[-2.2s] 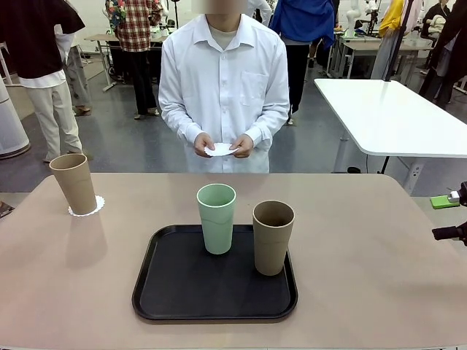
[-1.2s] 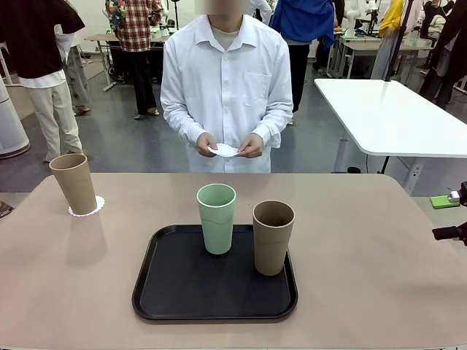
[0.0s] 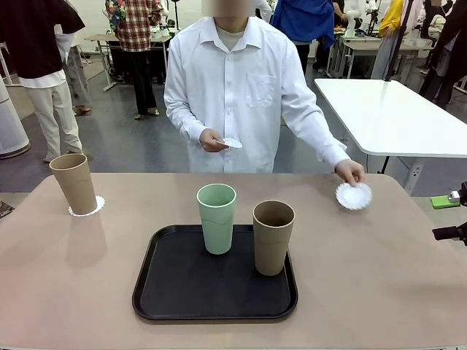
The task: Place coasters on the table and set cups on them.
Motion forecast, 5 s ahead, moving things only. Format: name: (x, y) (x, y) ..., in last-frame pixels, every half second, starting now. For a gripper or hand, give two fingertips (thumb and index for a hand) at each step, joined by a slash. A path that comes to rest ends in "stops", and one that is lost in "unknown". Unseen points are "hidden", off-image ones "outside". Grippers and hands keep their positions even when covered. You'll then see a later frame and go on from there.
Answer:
white paper coaster: (229, 143) (226, 144) (221, 146) (215, 148) (209, 150) (202, 152) (211, 149) (216, 148) (219, 145) stops
hand on the left: (223, 141)/(228, 147) (220, 142)/(223, 147) (215, 146)/(217, 151) (210, 149)/(210, 153) (204, 151)/(204, 155) (198, 152)/(197, 157) (207, 151)/(207, 155) (213, 149)/(212, 153) (216, 146)/(215, 151) stops
hand on the right: (353, 184)/(362, 184) (353, 189)/(360, 189) (265, 157)/(256, 165) (234, 149)/(224, 158) (222, 150)/(216, 157) (210, 151)/(207, 156) (219, 149)/(216, 155) (221, 148)/(225, 152) (225, 146)/(227, 150) stops
robot's right gripper: (434, 234)/(432, 204) (434, 234)/(432, 204) (434, 234)/(432, 204) (434, 234)/(432, 204) (434, 233)/(431, 206) (415, 183)/(406, 178) (353, 170)/(346, 185) (331, 192)/(326, 211) (332, 188)/(327, 206) (341, 171)/(345, 187) (342, 188)/(355, 212)

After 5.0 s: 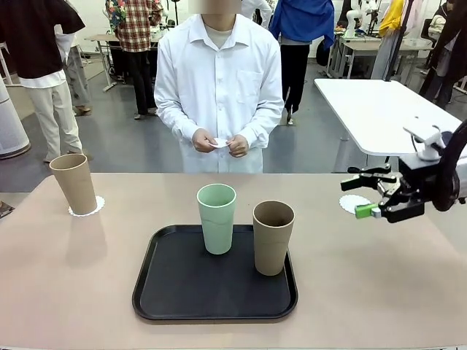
robot's right gripper: (342, 188)/(355, 212) (333, 215)/(342, 236) (317, 234)/(326, 256) (318, 234)/(326, 255) (313, 218)/(322, 240) (302, 216)/(310, 237) (291, 215)/(299, 238) (284, 224)/(293, 246) (277, 229)/(287, 251) (272, 234)/(282, 256) (263, 238)/(273, 260)

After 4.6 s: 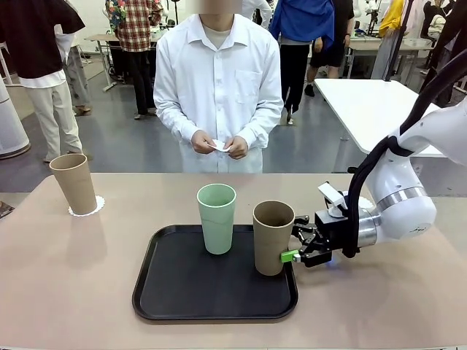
brown cup: (273, 238) (273, 238) (270, 235) (274, 210) (278, 166) (279, 149) (319, 139) (365, 129) (393, 125) (398, 126) (398, 126)
robot's right gripper: (270, 235)/(280, 257) (261, 242)/(268, 259) (259, 243)/(265, 257) (264, 219)/(271, 238) (270, 168)/(276, 182) (270, 160)/(275, 174) (282, 159)/(287, 172) (357, 138)/(361, 147) (382, 136)/(385, 144) (386, 136)/(387, 144) (387, 136)/(388, 144)

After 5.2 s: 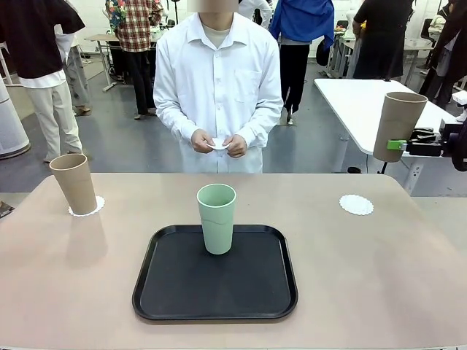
brown cup: (398, 126) (390, 139) (379, 158) (373, 168) (369, 175) (367, 179) stops
robot's right gripper: (387, 136)/(388, 144) (379, 148)/(380, 158) (368, 166)/(370, 177) (361, 177)/(363, 188) (359, 182)/(362, 193) (358, 185)/(360, 196) (357, 185)/(360, 195) (356, 186)/(359, 197) (358, 186)/(361, 198) (358, 186)/(361, 198) (359, 190)/(363, 201)

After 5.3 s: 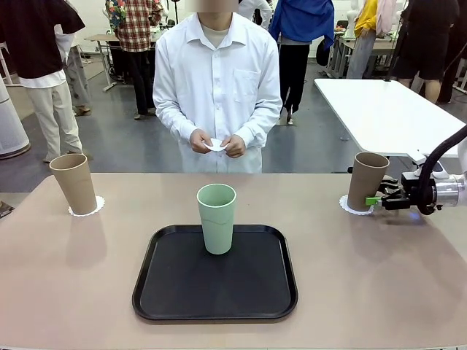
robot's right gripper: (361, 189)/(365, 201) (370, 186)/(374, 198) (388, 181)/(392, 191) (428, 170)/(421, 179) (435, 168)/(422, 180) (433, 150)/(410, 164) (435, 151)/(413, 164) (434, 151)/(412, 164) (434, 151)/(412, 164) (466, 189)/(436, 188) (464, 171)/(458, 153)

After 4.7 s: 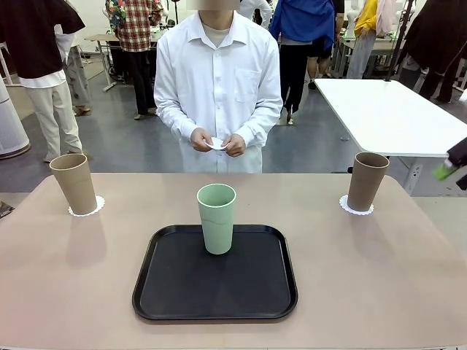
white paper coaster: (217, 144) (217, 144) (217, 144) (216, 144) (217, 137) (217, 164) (219, 197) (220, 203) stops
hand on the left: (213, 144)/(212, 149) (213, 144)/(212, 149) (213, 145)/(212, 149) (212, 144)/(211, 149) (208, 137)/(210, 141) (206, 162)/(204, 166) (207, 191)/(201, 197) (220, 166)/(215, 172) (215, 154)/(218, 162) (211, 156)/(215, 164) (210, 157)/(214, 165)
hand on the right: (222, 145)/(225, 149) (222, 145)/(225, 149) (222, 146)/(225, 149) (222, 145)/(225, 149) (224, 135)/(221, 140) (224, 135)/(218, 142) (223, 137)/(217, 146) (221, 139)/(215, 148) (209, 143)/(205, 153) (205, 146)/(201, 156) (204, 147)/(201, 157)
robot's right gripper: (461, 188)/(436, 179) outside outside outside stops

